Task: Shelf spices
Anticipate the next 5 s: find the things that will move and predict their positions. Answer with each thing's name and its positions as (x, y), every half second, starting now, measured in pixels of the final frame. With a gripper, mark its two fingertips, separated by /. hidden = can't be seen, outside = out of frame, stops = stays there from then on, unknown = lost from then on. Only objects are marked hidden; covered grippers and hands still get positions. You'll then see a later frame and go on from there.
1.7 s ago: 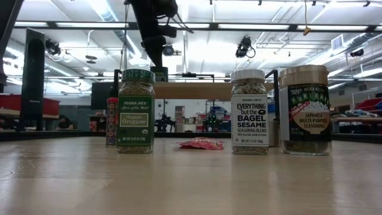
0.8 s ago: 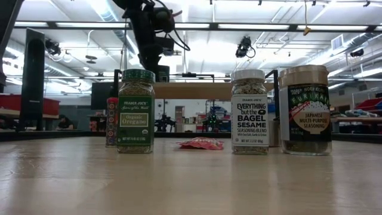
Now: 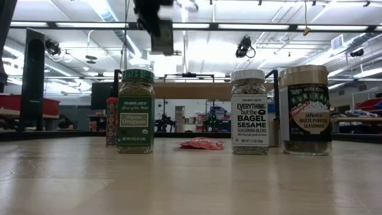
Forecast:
green black pepper tin: (162, 37) (127, 34) (97, 59) (81, 107) (78, 117) (82, 106) (84, 116) (85, 122) stops
robot's left gripper: (158, 40)/(158, 37) (124, 7)/(123, 2) (93, 68)/(90, 65) (76, 118)/(73, 117) (70, 126)/(67, 125) (77, 113)/(74, 111) (86, 99)/(82, 95) (116, 49)/(118, 48) (126, 50)/(134, 53) (135, 69)/(149, 68) (141, 86)/(155, 86)

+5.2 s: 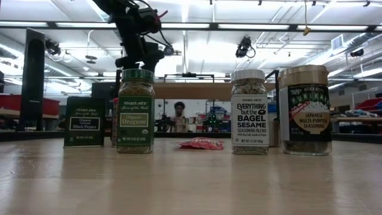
green black pepper tin: (85, 122) (85, 122) (85, 122) (85, 122) (85, 122) (85, 122) (89, 122) (94, 122) (95, 122) (99, 122) (103, 122)
small glass spice jar: hidden hidden (149, 52) (121, 17) (72, 56) (54, 107) (64, 127) (58, 127) (60, 127) (62, 127) (64, 128)
red patterned spice tin: (127, 122) (127, 122) (127, 122) (127, 122) (127, 122) (127, 122) (127, 122) (131, 122) (132, 122) (140, 122) (148, 122)
robot's left gripper: (142, 86)/(153, 86) (142, 85)/(148, 85) (149, 53)/(154, 51) (123, 20)/(126, 17) (75, 59)/(76, 60) (57, 107)/(59, 110) (62, 134)/(66, 136) (58, 137)/(64, 139) (61, 135)/(68, 136) (75, 110)/(85, 103) (115, 58)/(121, 41)

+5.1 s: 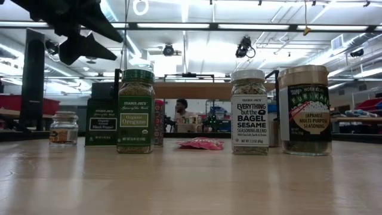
robot's left gripper: (116, 57)/(121, 40) (135, 29)/(138, 8) outside outside (102, 20)/(99, 11) (79, 83)/(69, 83) (68, 109)/(53, 113) (73, 110)/(59, 113) (72, 112)/(58, 115) stops

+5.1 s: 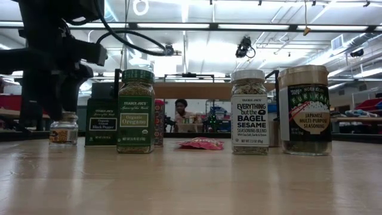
small glass spice jar: (64, 128) (62, 128) (62, 125) (84, 106) (112, 83) (139, 60) hidden hidden hidden hidden hidden
robot's left gripper: (71, 116)/(56, 120) (66, 124)/(52, 128) (65, 122)/(55, 125) (75, 78)/(66, 78) (125, 40)/(127, 40) (136, 60)/(141, 58) (147, 75)/(151, 75) (143, 77)/(147, 77) (140, 78)/(144, 78) (140, 79)/(144, 79) (143, 83)/(147, 83)

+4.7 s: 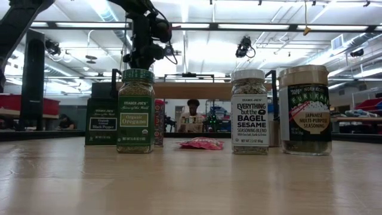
robot's left gripper: (138, 83)/(143, 83) (142, 83)/(147, 82) (141, 83)/(147, 82) (142, 66)/(148, 65) (138, 25)/(140, 19) (113, 62)/(108, 60) (111, 92)/(107, 93) (113, 95)/(110, 95) (114, 97)/(111, 97) (115, 97)/(111, 97) (121, 92)/(117, 91)

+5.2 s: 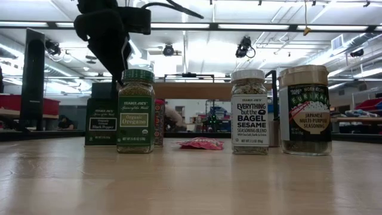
green black pepper tin: (104, 122) (104, 122) (105, 122) (106, 122) (106, 122) (106, 122) (109, 118) (130, 97) (152, 76) (162, 69) (165, 71)
robot's left gripper: (127, 87)/(123, 85) (107, 93)/(104, 93) (107, 99)/(104, 99) (110, 96)/(105, 95) (102, 104)/(95, 104) (107, 111)/(103, 110) (100, 109)/(98, 108) (127, 37)/(125, 35) (155, 51)/(156, 51) (157, 70)/(157, 71) (163, 61)/(163, 61)

